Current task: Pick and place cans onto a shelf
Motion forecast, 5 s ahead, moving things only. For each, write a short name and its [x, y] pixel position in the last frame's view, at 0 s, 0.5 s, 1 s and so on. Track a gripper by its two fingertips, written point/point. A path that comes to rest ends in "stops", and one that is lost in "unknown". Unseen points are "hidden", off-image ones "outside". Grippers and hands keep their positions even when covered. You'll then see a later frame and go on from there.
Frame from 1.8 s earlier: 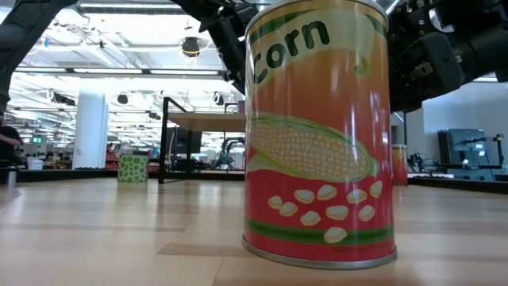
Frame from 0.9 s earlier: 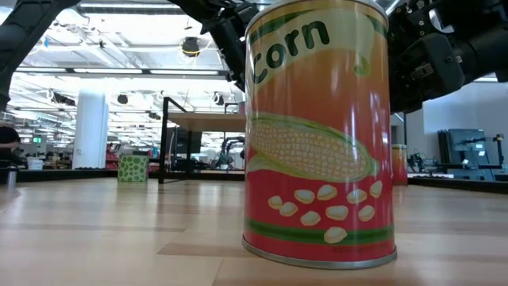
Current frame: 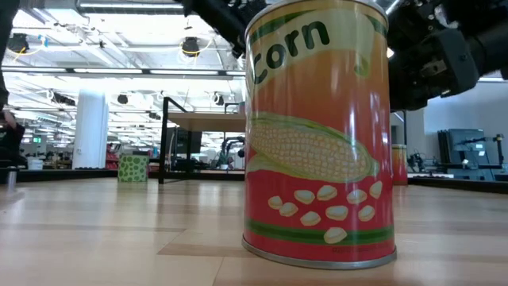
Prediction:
red and orange vegetable can: [394, 165] [394, 165] [394, 165] [394, 165] [392, 165] [395, 165] [409, 162] hidden hidden [251, 156] [252, 158]
robot's left gripper: [274, 64]/[274, 64] [240, 36]/[240, 36] [212, 44]/[212, 44] [210, 57]/[210, 57] [209, 62]/[209, 62] [208, 63]/[208, 63] [208, 64]/[208, 64] [208, 63]/[208, 63] [207, 65]/[207, 65] stops
robot's right gripper: [334, 109]/[334, 109] [365, 60]/[364, 60] [394, 82]/[394, 82] [387, 125]/[388, 123] [386, 153]/[388, 149] [387, 150]/[387, 150] [397, 143]/[397, 143] [391, 114]/[391, 114] [290, 107]/[290, 107] [254, 128]/[253, 128] [270, 81]/[266, 81]

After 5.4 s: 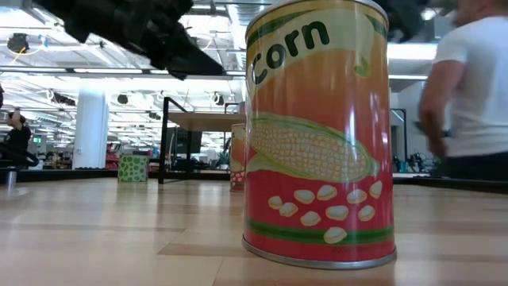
red and orange vegetable can: [252, 158] [252, 158] [252, 158] [252, 158] [220, 87] [216, 71] [220, 96] [216, 101] stops
robot's left gripper: [224, 72]/[224, 72] [254, 110]/[255, 110] [254, 120]/[254, 121] [253, 129]/[253, 130] [212, 37]/[212, 37] [218, 54]/[218, 54] [225, 81]/[225, 81] [221, 86]/[221, 86] [221, 86]/[222, 86] [218, 77]/[220, 77] [237, 36]/[237, 36]
robot's right gripper: [310, 77]/[309, 78] [336, 76]/[336, 76] [337, 74]/[337, 74] [337, 74]/[337, 74] [337, 74]/[336, 74] [334, 75]/[333, 75] [334, 75]/[334, 75] [334, 75]/[334, 75] [334, 75]/[334, 75] [334, 75]/[334, 75] [328, 78]/[328, 78]

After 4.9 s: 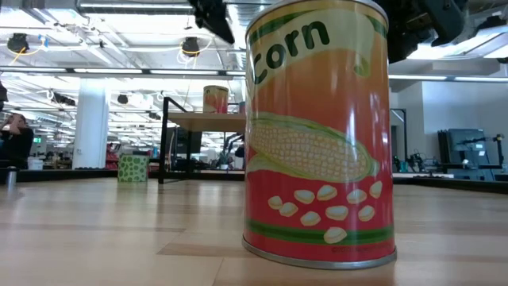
teal oranges can: hidden hidden hidden hidden hidden hidden [38, 140] [211, 139] [237, 169] [240, 172] [240, 172]
robot's left gripper: [231, 43]/[232, 43] [235, 28]/[235, 28] [180, 54]/[180, 54] [61, 33]/[52, 27] outside outside [61, 116]/[60, 116] [207, 125]/[207, 125] [236, 148]/[236, 147] [240, 125]/[241, 125] [199, 44]/[199, 43]
robot's right gripper: [332, 79]/[331, 79] [302, 47]/[301, 48] [308, 48]/[308, 48] [309, 52]/[308, 52] [310, 51]/[310, 52] [314, 46]/[313, 47] [313, 48]/[313, 48] [315, 59]/[315, 59] [317, 70]/[317, 70] [318, 76]/[316, 78] [283, 90]/[280, 91]

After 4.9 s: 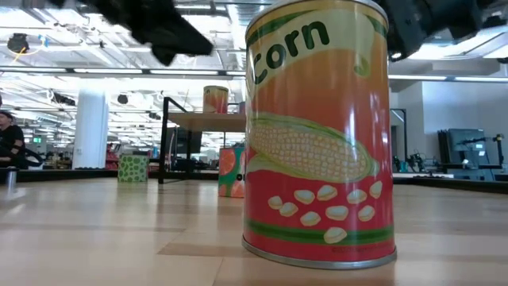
teal oranges can: [240, 172] [240, 172] [243, 172] [247, 135] [252, 97] [250, 101] stops
robot's left gripper: [213, 51]/[213, 51] [164, 48]/[164, 47] [163, 46]/[163, 45] [166, 50]/[166, 49] [166, 50]/[165, 49] [166, 50]/[165, 49] [166, 50]/[165, 49] [165, 52]/[165, 51] [164, 51]/[164, 50] [160, 61]/[159, 60] [158, 64]/[158, 63]
robot's right gripper: [294, 80]/[292, 81] [258, 138]/[250, 129] [253, 163]/[251, 161] [240, 67]/[240, 67] [250, 80]/[250, 80] [245, 95]/[245, 95] [244, 97]/[245, 96] [244, 72]/[246, 71] [267, 60]/[267, 60] outside [414, 5]/[347, 25]

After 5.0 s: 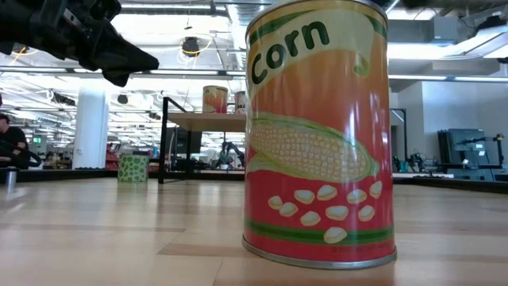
corn can: [319, 133] [310, 143] [216, 126] [211, 136] [216, 144] [220, 152] [220, 156] [220, 158] [220, 158] [220, 158] [217, 140]
robot's left gripper: [158, 64]/[158, 63] [159, 64]/[158, 63] [159, 61]/[159, 61] [159, 61]/[159, 61] [159, 61]/[159, 61] [159, 61]/[159, 60] [159, 61]/[159, 60] [153, 55]/[152, 54] [182, 62]/[181, 61] [224, 98]/[224, 98] [228, 133]/[228, 135]
robot's right gripper: [414, 5]/[347, 25] [330, 61]/[328, 62] [223, 90]/[223, 90] [217, 107]/[216, 107] [225, 114]/[225, 114] [222, 121]/[222, 121] [215, 103]/[214, 102] [242, 75]/[242, 75] [273, 90]/[273, 90] [302, 92]/[302, 92] [304, 85]/[304, 85]

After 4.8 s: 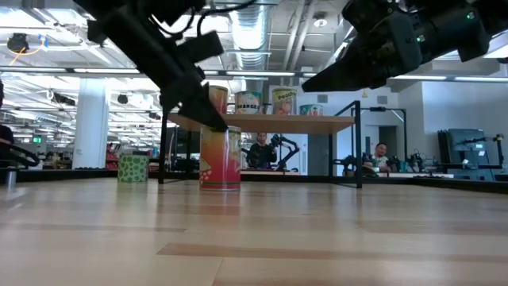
corn can: [220, 158] [211, 112] [205, 79] [205, 93] [209, 96] stops
robot's left gripper: [226, 125]/[226, 129] [222, 115]/[222, 115] [211, 46]/[211, 46] [212, 75]/[212, 75] [217, 77]/[217, 78] [218, 77]/[218, 77] [217, 76]/[219, 77] [222, 36]/[222, 35] outside [201, 8]/[201, 8] [201, 11]/[201, 11]
robot's right gripper: [303, 87]/[303, 87] [303, 84]/[303, 84] [303, 82]/[303, 82] [303, 83]/[303, 84] [303, 83]/[303, 83] [304, 83]/[304, 83] [304, 83]/[304, 83] [305, 84]/[304, 85] [336, 103]/[335, 104] outside outside

